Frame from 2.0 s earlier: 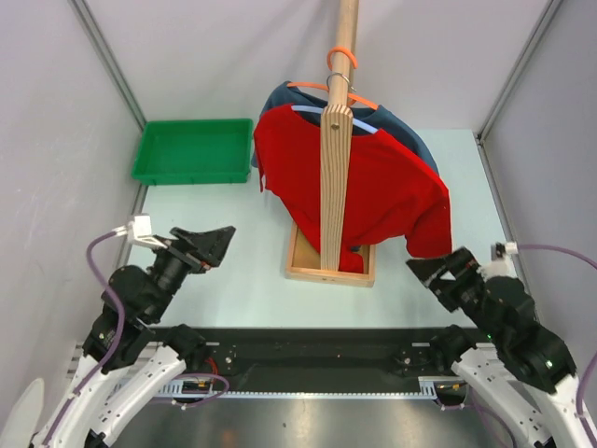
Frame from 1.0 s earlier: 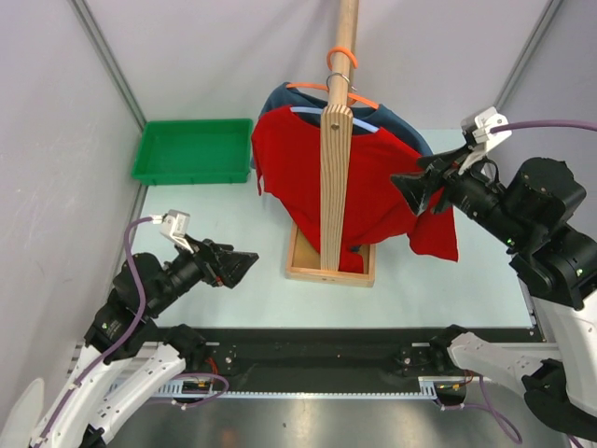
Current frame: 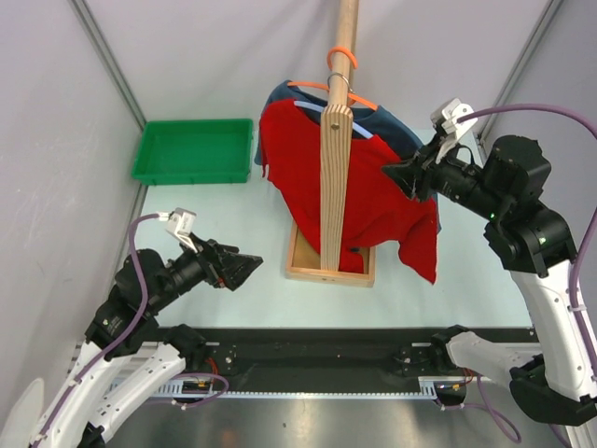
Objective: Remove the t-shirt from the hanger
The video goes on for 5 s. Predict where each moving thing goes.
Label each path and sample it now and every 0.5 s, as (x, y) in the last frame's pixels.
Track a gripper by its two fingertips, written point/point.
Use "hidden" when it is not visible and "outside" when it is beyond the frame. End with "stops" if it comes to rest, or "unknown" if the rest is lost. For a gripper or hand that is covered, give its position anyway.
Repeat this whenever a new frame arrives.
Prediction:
red t-shirt: (348, 185) (341, 177) (322, 177) (322, 199) (327, 208) (327, 213) (322, 215) (319, 216) (292, 220) (291, 222) (297, 223)
light blue hanger: (339, 133) (332, 122) (308, 118) (307, 155) (308, 167) (305, 174) (302, 179) (300, 178) (292, 183) stops
robot's left gripper: (240, 248)/(261, 256) (238, 247)/(259, 255) (232, 245)/(254, 253) (238, 216)/(257, 225) (260, 189)/(278, 192) (252, 168)/(276, 169) (291, 148)/(305, 151) (304, 147)/(304, 147) (284, 151)/(284, 151) (284, 156)/(284, 156) (288, 156)/(288, 156)
robot's right gripper: (384, 166)/(391, 160) (378, 150)/(380, 148) (355, 142)/(357, 139) (353, 172)/(355, 170) (353, 189)/(354, 187) (349, 193)/(351, 190) (347, 199)/(348, 196) (343, 200)/(345, 197) (362, 222)/(387, 201) (364, 226)/(390, 212) (374, 224)/(379, 222)

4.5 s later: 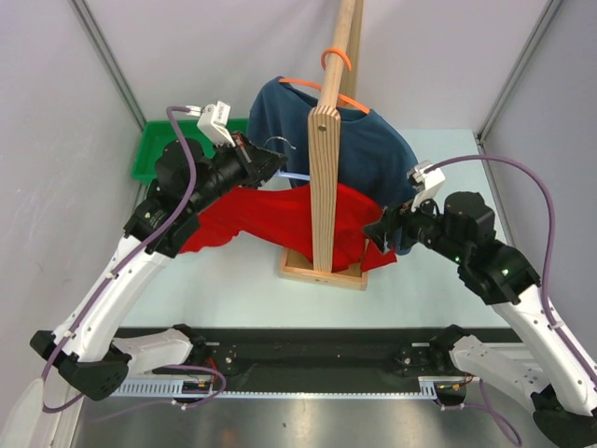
red t-shirt: (291, 222) (297, 223) (303, 223) (322, 224) (333, 228) (336, 230) (339, 233) (335, 232) (313, 227) (298, 223) (297, 223)
robot's left gripper: (285, 156)/(285, 156) (288, 156)/(288, 156) (285, 155)/(285, 155) (285, 163)/(285, 163) (283, 166)/(283, 166) (278, 170)/(278, 170) (277, 168)/(277, 168) (274, 164)/(274, 164) (269, 148)/(269, 148) (277, 158)/(277, 158) (278, 156)/(278, 156)
robot's right gripper: (364, 227)/(389, 213) (375, 223)/(379, 222) (388, 213)/(388, 213) (434, 212)/(434, 212) (459, 227)/(459, 227) (466, 237)/(466, 237) (463, 249)/(463, 249) (462, 247)/(462, 247) (399, 227)/(400, 227) (373, 212)/(399, 203) (362, 221)/(389, 212)

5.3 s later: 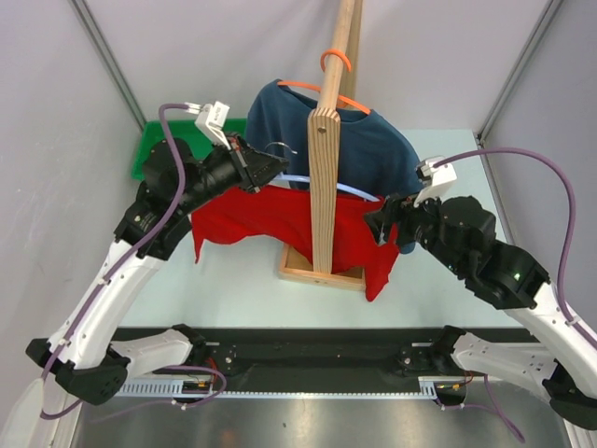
red t-shirt: (298, 226) (309, 229) (313, 229) (315, 225) (318, 222) (318, 222) (317, 222) (310, 219) stops
light blue hanger: (290, 189) (295, 189) (297, 187) (299, 182) (301, 178) (300, 177) (298, 179) (293, 180) stops
robot's left gripper: (288, 161)/(288, 161) (307, 166)/(307, 166) (311, 162)/(311, 162) (259, 160)/(283, 166) (260, 170)/(280, 169) (263, 168)/(285, 165) (272, 165)/(273, 164) (292, 181)/(292, 181) (253, 176)/(282, 176) (278, 142)/(288, 143) (283, 143)/(297, 144)
robot's right gripper: (365, 214)/(393, 206) (348, 200)/(367, 189) (346, 200)/(350, 196) (339, 197)/(340, 196) (340, 195)/(341, 194) (339, 196)/(340, 195) (335, 199)/(336, 198) (329, 194)/(330, 193) stops

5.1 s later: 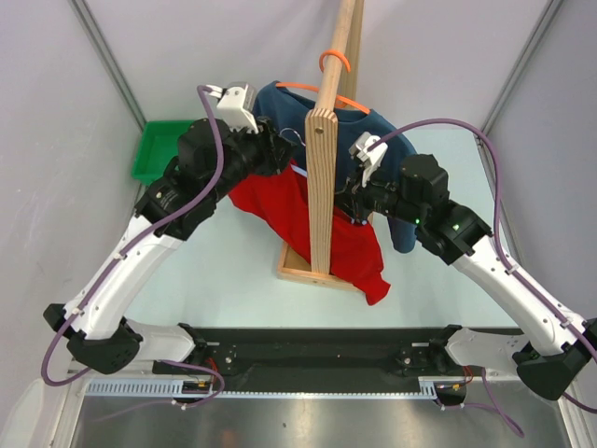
red t-shirt: (310, 221) (309, 221) (305, 220) (302, 218) (297, 213) (292, 216) (287, 218) (284, 219) (284, 218) (293, 215) (295, 212)
light blue hanger: (292, 179) (292, 179) (288, 178) (285, 175) (281, 170) (281, 171) (281, 175) (281, 178) (284, 178) (301, 175) (306, 172)
robot's left gripper: (282, 143)/(293, 144) (288, 140)/(292, 140) (279, 137)/(279, 137) (276, 135)/(276, 135) (264, 128)/(264, 128) (249, 130)/(249, 130) (255, 130)/(255, 130) (270, 137)/(270, 137) (279, 136)/(279, 136) (247, 149)/(271, 145) (211, 200)/(230, 183)
robot's right gripper: (327, 196)/(328, 195) (327, 197)/(328, 196) (351, 219)/(380, 202) (360, 252)/(386, 240) (374, 242)/(374, 242) (413, 239)/(413, 239) (366, 228)/(390, 230) (346, 198)/(363, 189) (339, 206)/(343, 202) (346, 201)/(347, 200) (358, 198)/(359, 197)

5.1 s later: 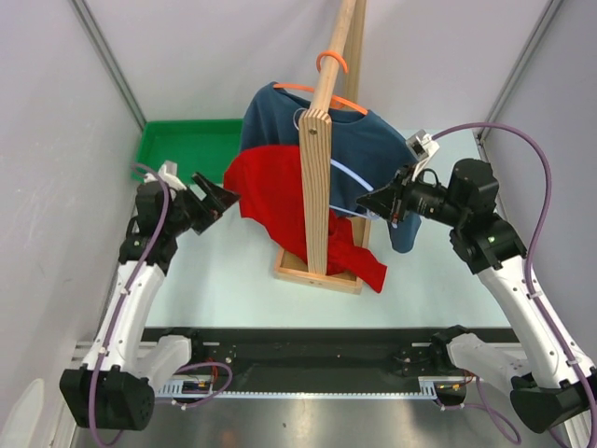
red t-shirt: (295, 211) (292, 208) (294, 212) (287, 230) (291, 240) (297, 244) (296, 244) (288, 241) (253, 225) (257, 241) (267, 246)
light blue hanger: (307, 172) (305, 170) (308, 177) (321, 178) (320, 164) (314, 145) (321, 148) (325, 165) stops
robot's left gripper: (222, 212)/(238, 196) (239, 222)/(252, 209) (243, 209)/(243, 209) (216, 232)/(216, 232) (214, 236)/(214, 236) (215, 233)/(215, 233) (215, 233)/(215, 233) (210, 225)/(210, 225) (169, 173)/(169, 173) (209, 202)/(209, 202) (248, 256)/(270, 243)
robot's right gripper: (359, 198)/(360, 197) (360, 195)/(361, 194) (363, 201)/(364, 200) (380, 209)/(381, 207) (388, 201)/(390, 199) (375, 166)/(376, 164) (390, 182)/(391, 179) (393, 203)/(394, 201) (389, 223)/(417, 205) (404, 222)/(437, 212) (407, 225)/(440, 217)

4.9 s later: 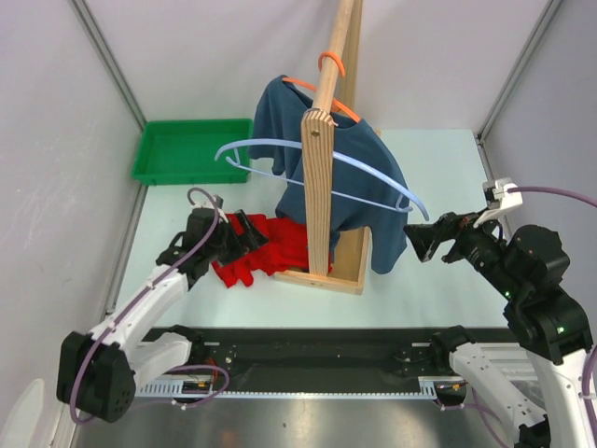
red t-shirt: (267, 246) (265, 246) (263, 245) (238, 234) (190, 169) (182, 108) (207, 157) (209, 160) (208, 140) (209, 138) (209, 145)
robot's left gripper: (245, 252)/(267, 240) (261, 256)/(278, 246) (262, 253)/(262, 253) (202, 200)/(202, 200) (169, 115)/(169, 115) (164, 44)/(164, 44) (199, 121)/(199, 121) (197, 131)/(197, 131) (191, 81)/(191, 81) (204, 137)/(204, 137) (185, 141)/(189, 121)
robot's right gripper: (406, 224)/(439, 217) (406, 230)/(438, 222) (410, 232)/(442, 225) (408, 233)/(439, 227) (410, 221)/(443, 217) (412, 218)/(445, 212) (410, 218)/(443, 213) (406, 214)/(439, 210) (396, 209)/(429, 205) (393, 212)/(424, 208) (396, 214)/(427, 210)

